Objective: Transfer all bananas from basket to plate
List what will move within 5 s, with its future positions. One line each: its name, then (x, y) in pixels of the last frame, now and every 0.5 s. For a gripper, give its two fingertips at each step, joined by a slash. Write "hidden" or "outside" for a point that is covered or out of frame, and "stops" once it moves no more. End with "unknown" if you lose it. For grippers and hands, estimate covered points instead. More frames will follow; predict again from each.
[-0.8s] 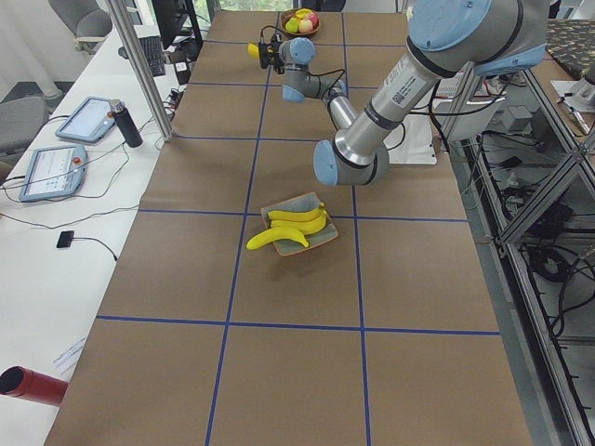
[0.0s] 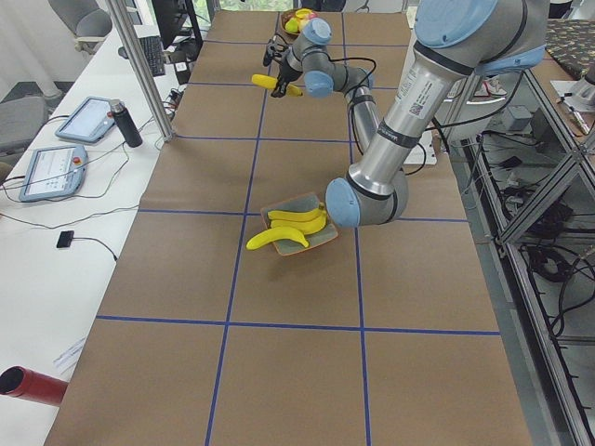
yellow banana: (276, 85) (279, 114) (281, 143) (284, 174) (288, 192) (293, 201) (296, 209) (297, 214) (298, 220) stops
robot's left gripper: (273, 96)/(276, 87) (277, 130)/(282, 123) (277, 159)/(282, 152) (279, 186)/(284, 178) (284, 208)/(288, 199) (290, 216)/(294, 207) (292, 219)/(296, 209) (292, 220)/(296, 211) (292, 222)/(297, 209) (291, 223)/(299, 203) (287, 212)/(295, 191)
robot's right gripper: (244, 5)/outside (254, 19)/(257, 11) (258, 24)/(261, 17) (260, 28)/(262, 21) (261, 32)/(263, 25) stops

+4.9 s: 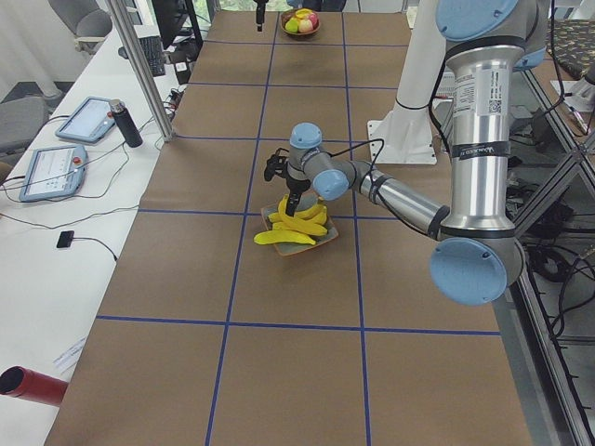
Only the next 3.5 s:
robot's left gripper: (290, 215)/(298, 194) (259, 201)/(271, 182) (217, 220)/(234, 199) (197, 284)/(218, 257) (202, 308)/(224, 280) (210, 317)/(230, 288) stops
robot's right gripper: (262, 34)/(264, 27) (261, 34)/(263, 25) (263, 32)/(265, 22) (269, 15)/(269, 8) (280, 4)/outside (290, 5)/outside stops

